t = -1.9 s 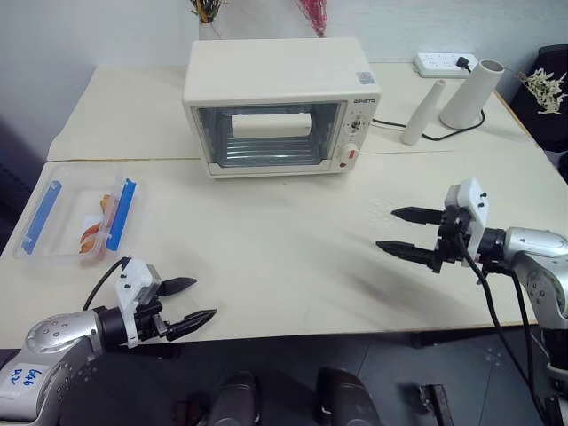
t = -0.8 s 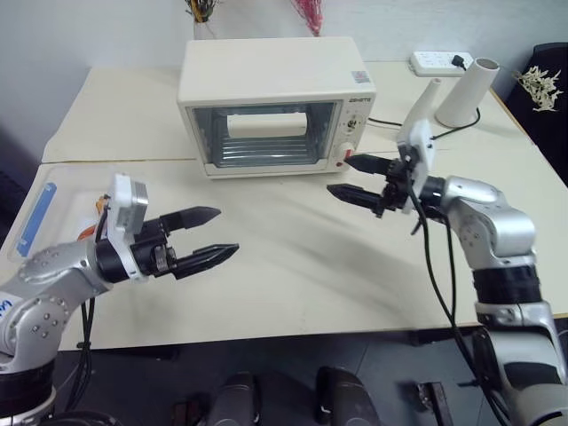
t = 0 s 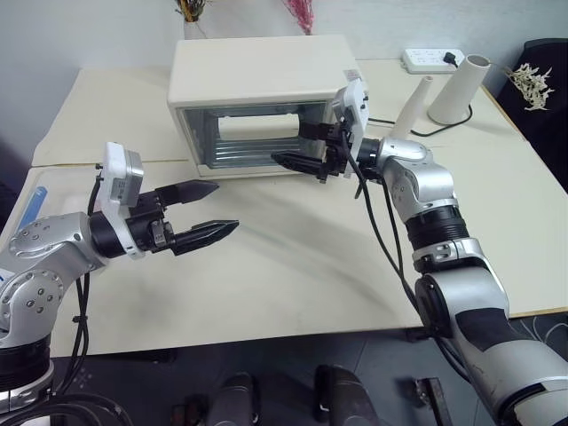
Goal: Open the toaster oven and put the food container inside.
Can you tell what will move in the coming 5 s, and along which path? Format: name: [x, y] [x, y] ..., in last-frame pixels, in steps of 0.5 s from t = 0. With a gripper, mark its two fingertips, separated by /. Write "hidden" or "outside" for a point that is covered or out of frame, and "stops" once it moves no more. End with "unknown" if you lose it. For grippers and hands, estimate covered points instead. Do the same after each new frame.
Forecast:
glass oven door with white handle: [257, 138] [253, 154] [254, 159] [256, 171] [264, 192] [273, 205] stops
clear food container with blue clips: [66, 220] [59, 223] [61, 223] [63, 222] [69, 217] [81, 210] [83, 209] [82, 209] [80, 208] [111, 216] [154, 223]
white toaster oven: [267, 106] [263, 106] [263, 106] [265, 106] [272, 108] [288, 109] stops
left gripper: [219, 185]/[240, 223] [201, 128]/[223, 154] [209, 123]/[217, 134] [218, 142]/[220, 147] [228, 188]/[230, 192] [209, 216]/[213, 220] [87, 228]/[96, 235] [69, 231]/[80, 236] [70, 234]/[75, 237] [80, 237]/[86, 241] [107, 226]/[111, 236]
right gripper: [286, 128]/[271, 156] [280, 153]/[266, 185] [282, 163]/[268, 193] [321, 182]/[307, 214] [373, 200]/[361, 237] [371, 177]/[358, 215] [349, 169]/[344, 206] [337, 173]/[334, 212] [353, 175]/[347, 215] [369, 173]/[362, 212] [387, 180]/[376, 215]

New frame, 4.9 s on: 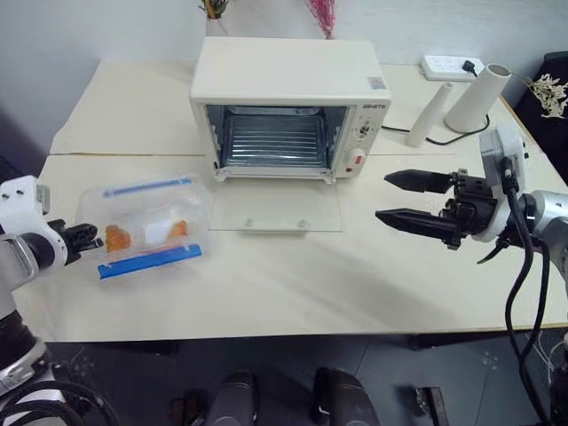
glass oven door with white handle: [273, 205] [288, 206] [297, 206] stops
clear food container with blue clips: [145, 225] [193, 212] [249, 208] [291, 209] [296, 210] [296, 217] [296, 217] [296, 215] [296, 209] [292, 203] [290, 190]
white toaster oven: [288, 109] [296, 110] [302, 111] stops
left gripper: [98, 231]/[102, 241] [145, 207]/[148, 214] [200, 193]/[201, 197] [242, 190]/[245, 194] [253, 180]/[255, 184] [253, 156]/[255, 160] [234, 183]/[236, 187] [225, 249]/[227, 253] [241, 248]/[242, 252] [250, 242]/[252, 245] [255, 228]/[256, 231]
right gripper: [384, 178]/[375, 214] [396, 184]/[383, 219] [405, 188]/[390, 222] [413, 190]/[395, 223] [420, 193]/[401, 226] [421, 187]/[402, 221] [398, 220]/[389, 235] [361, 263]/[360, 266] [341, 255]/[340, 258] [329, 253]/[328, 256] [328, 229]/[327, 232]

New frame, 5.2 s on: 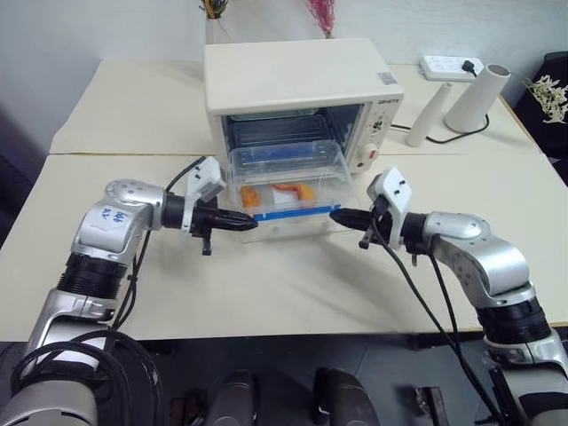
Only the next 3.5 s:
glass oven door with white handle: [297, 206] [290, 208] [288, 208] [285, 209] [288, 209] [288, 209] [285, 195] [283, 152]
clear food container with blue clips: [291, 183] [281, 160] [276, 142] stops
white toaster oven: [302, 111] [294, 110] [290, 110] [284, 109] [289, 110] stops
left gripper: [257, 222]/[258, 225] [258, 196]/[260, 200] [255, 164]/[256, 168] [254, 162]/[256, 166] [234, 171]/[236, 177] [194, 163]/[205, 209] [191, 156]/[204, 202] [172, 151]/[189, 191]
right gripper: [330, 213]/[329, 216] [325, 196]/[325, 199] [317, 165]/[317, 168] [316, 147]/[315, 151] [365, 188]/[364, 191] [353, 250]/[352, 253] [353, 200]/[352, 203] [409, 167]/[400, 178]

